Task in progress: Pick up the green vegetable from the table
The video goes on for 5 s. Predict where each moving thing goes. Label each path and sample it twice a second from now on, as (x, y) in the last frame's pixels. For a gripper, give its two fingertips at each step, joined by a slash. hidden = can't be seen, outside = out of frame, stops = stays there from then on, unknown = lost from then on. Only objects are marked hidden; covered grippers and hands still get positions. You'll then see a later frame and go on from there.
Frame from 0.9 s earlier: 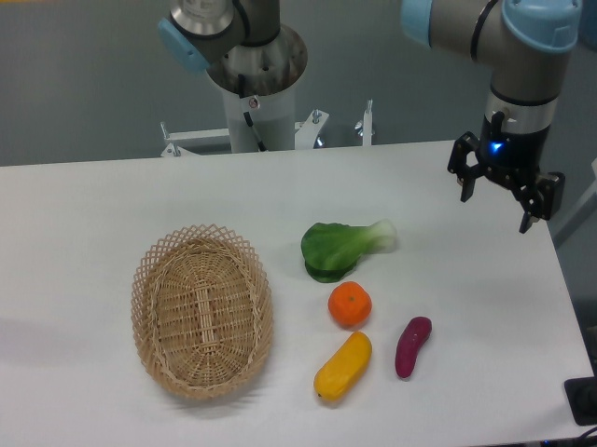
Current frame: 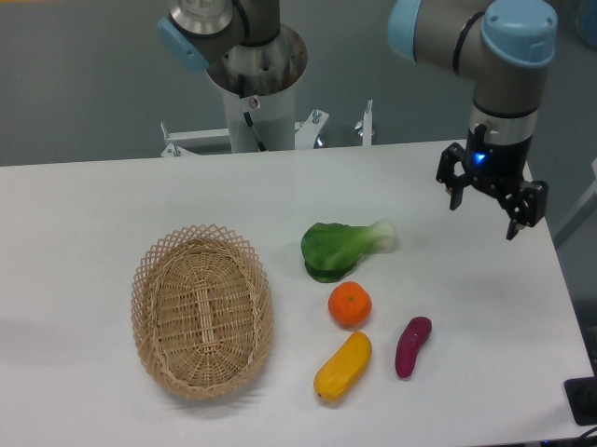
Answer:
green leafy vegetable (bok choy): (343, 248) (343, 248) (343, 248) (343, 248) (343, 248) (343, 248) (343, 248) (346, 249) (350, 249) (361, 240) (374, 230)
gripper: (508, 235)/(456, 208) (464, 249)/(418, 222) (406, 251)/(374, 218) (398, 240)/(372, 204) (394, 248)/(368, 214) (389, 248)/(365, 214) (386, 244)/(369, 221) (385, 241)/(374, 226) (389, 239)/(379, 226) (407, 229)/(397, 215) (422, 215)/(410, 201)

